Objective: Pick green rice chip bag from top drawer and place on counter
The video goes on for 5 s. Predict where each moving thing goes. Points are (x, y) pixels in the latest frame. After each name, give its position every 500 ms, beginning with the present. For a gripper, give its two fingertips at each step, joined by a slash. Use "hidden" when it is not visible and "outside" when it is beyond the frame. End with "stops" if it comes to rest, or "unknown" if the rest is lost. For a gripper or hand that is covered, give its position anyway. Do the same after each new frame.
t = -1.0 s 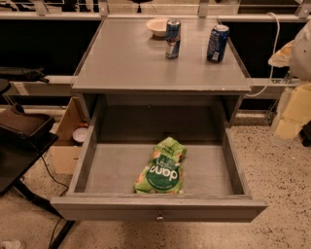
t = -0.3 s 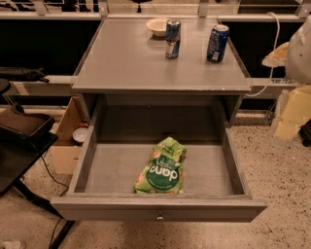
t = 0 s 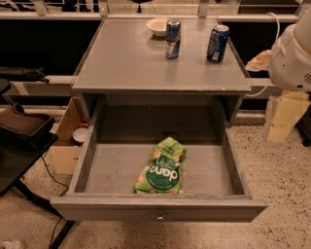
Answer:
green rice chip bag: (162, 168) (162, 168) (162, 168) (162, 168) (162, 168) (162, 168) (162, 168) (162, 169) (163, 170) (164, 165) (167, 149)
robot gripper with yellow fingers: (246, 68)/(270, 145) (209, 88)/(248, 158) (173, 122)/(225, 180) (168, 127)/(221, 178) (162, 133)/(217, 176) (156, 142)/(205, 178) (149, 152)/(194, 180) (147, 159)/(184, 181) (154, 163)/(181, 179) (157, 156)/(178, 171) (160, 138)/(182, 155)

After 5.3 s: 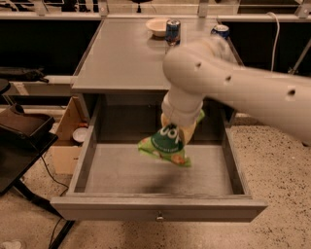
green rice chip bag: (170, 138) (170, 120) (161, 104) (147, 87) (133, 76) (129, 73) (125, 68) (122, 67) (121, 67) (119, 66) (115, 66)
robot gripper with yellow fingers: (163, 126)/(185, 143) (162, 107)/(186, 126) (154, 89)/(176, 110) (139, 75)/(161, 93) (124, 65)/(146, 80) (120, 63)/(143, 78) (116, 58)/(138, 72) (112, 58)/(134, 72) (111, 58)/(133, 71) (109, 58)/(132, 72) (101, 57)/(130, 73)

